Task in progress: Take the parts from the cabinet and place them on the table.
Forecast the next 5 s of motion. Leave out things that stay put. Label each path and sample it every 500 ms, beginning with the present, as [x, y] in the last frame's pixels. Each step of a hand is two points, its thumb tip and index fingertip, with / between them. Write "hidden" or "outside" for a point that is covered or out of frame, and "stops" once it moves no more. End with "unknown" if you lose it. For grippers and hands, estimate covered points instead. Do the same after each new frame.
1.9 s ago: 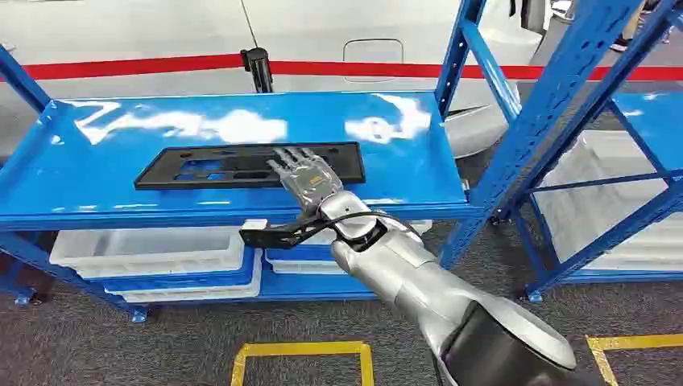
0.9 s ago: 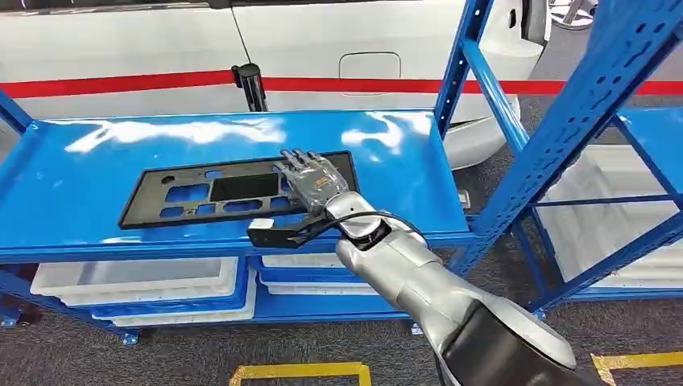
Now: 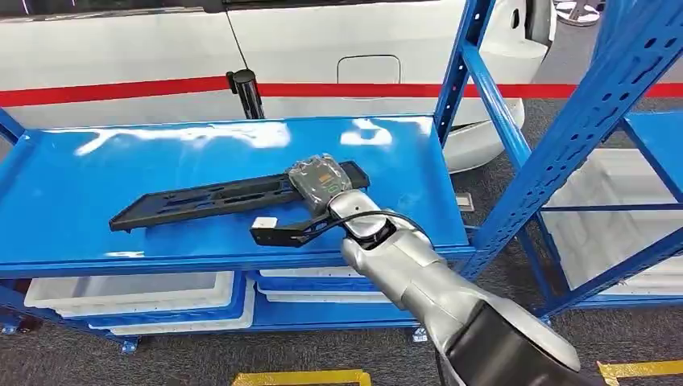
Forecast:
long black plastic panel: [243, 195] [213, 158] [220, 154] [232, 163] [240, 167] [246, 167] [249, 168] [251, 168] [251, 168] [247, 167] [239, 167]
five-fingered robot hand: [296, 194]/[287, 176] [286, 156]/[275, 135] [298, 152]/[287, 130] [301, 162]/[290, 140] [304, 166]/[293, 145] [307, 168]/[297, 146] [310, 169]/[299, 146] [310, 170]/[300, 148] [310, 170]/[299, 147] stops

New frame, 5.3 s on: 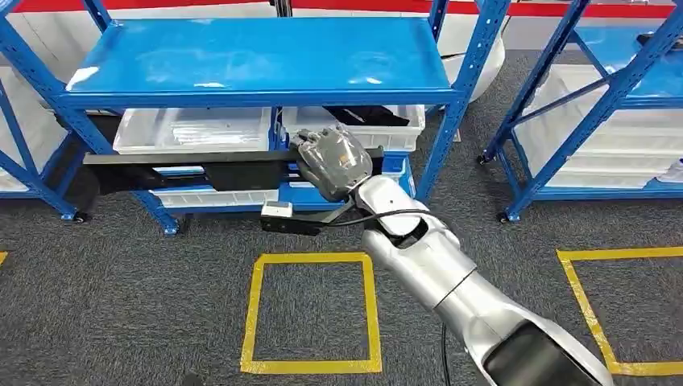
long black plastic panel: [235, 171] [235, 174] [237, 175] [236, 176] [232, 182] [231, 185] [238, 189] [243, 194] [253, 193] stops
five-fingered robot hand: [301, 171]/[290, 148] [300, 174]/[289, 151] [301, 174]/[290, 152] [300, 175]/[289, 153] [296, 179]/[286, 158] [292, 180]/[282, 159] stops

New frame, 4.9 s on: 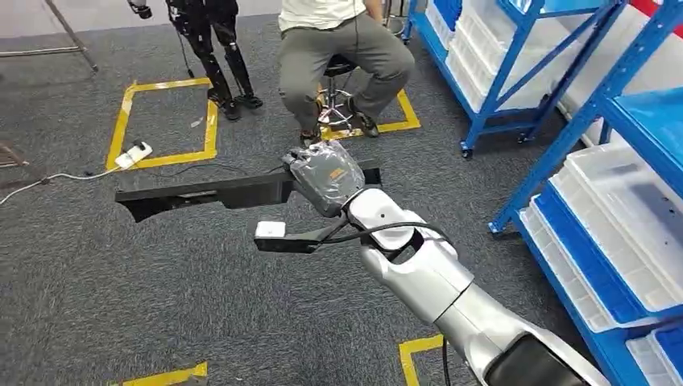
long black plastic panel: [249, 191] [250, 192] [252, 192] [254, 193] [257, 195] [258, 197] [258, 198] [259, 201] [254, 201] stops

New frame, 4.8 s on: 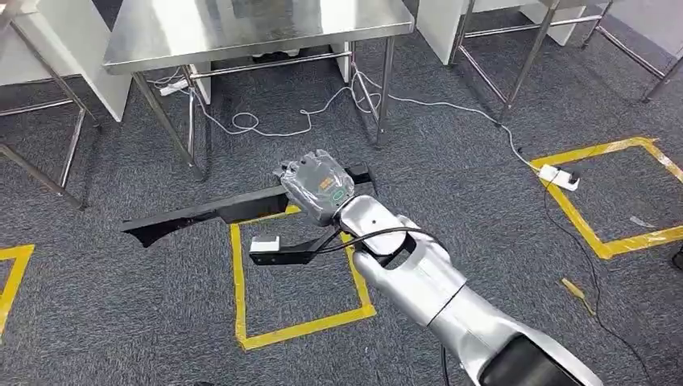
long black plastic panel: [249, 205] [256, 204] [257, 205] [256, 202] [256, 200] [256, 200] [260, 203] [264, 206] [289, 185] [315, 164] [341, 147]
five-fingered robot hand: [286, 194]/[275, 174] [291, 195]/[281, 175] [292, 195]/[282, 176] [294, 193]/[283, 174] [295, 191]/[284, 172] [296, 191]/[286, 171] [298, 194]/[287, 174] [300, 196]/[289, 176] [323, 181]/[314, 158] [347, 165]/[338, 141] [370, 152]/[363, 126]

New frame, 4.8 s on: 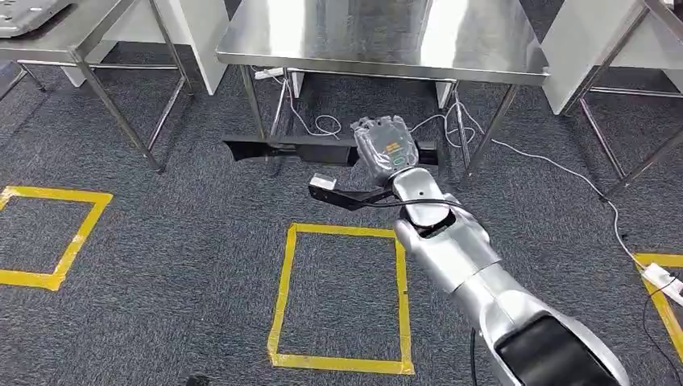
long black plastic panel: [331, 151] [357, 141] [383, 131] [404, 122] [411, 117] [422, 113] [430, 98] [434, 75] [439, 53] [465, 50] [474, 54]
five-fingered robot hand: [361, 156]/[353, 130] [385, 146]/[377, 121] [409, 136]/[401, 111] [428, 127]/[420, 103] [432, 121]/[424, 97] [442, 111]/[434, 88] [446, 93]/[438, 70] [445, 69]/[437, 46] [444, 45]/[436, 22] [465, 42]/[457, 18] [476, 43]/[469, 19]

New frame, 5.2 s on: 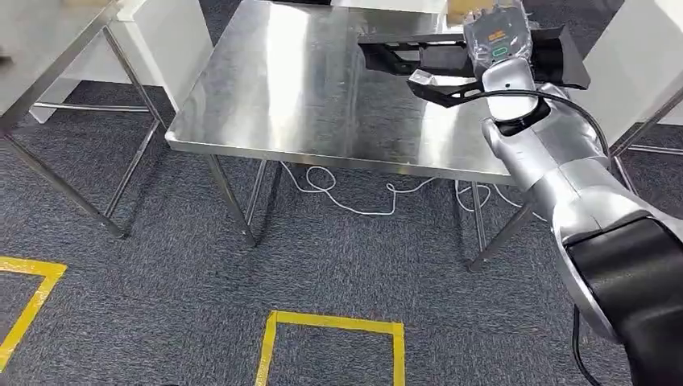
long black plastic panel: [473, 55] [520, 31] [536, 32] [549, 35] [555, 44] [563, 46] [570, 45] [575, 46] [576, 50] [542, 61] [512, 58]
five-fingered robot hand: [477, 43]/[470, 19] [527, 17]/[520, 1] [547, 19]/[540, 1] [560, 20]/[553, 1] [565, 30]/[557, 6] [571, 34]/[564, 7] [579, 33]/[572, 6] [585, 33]/[577, 6] [587, 34]/[579, 7] [561, 45]/[553, 19] [535, 44]/[525, 19]

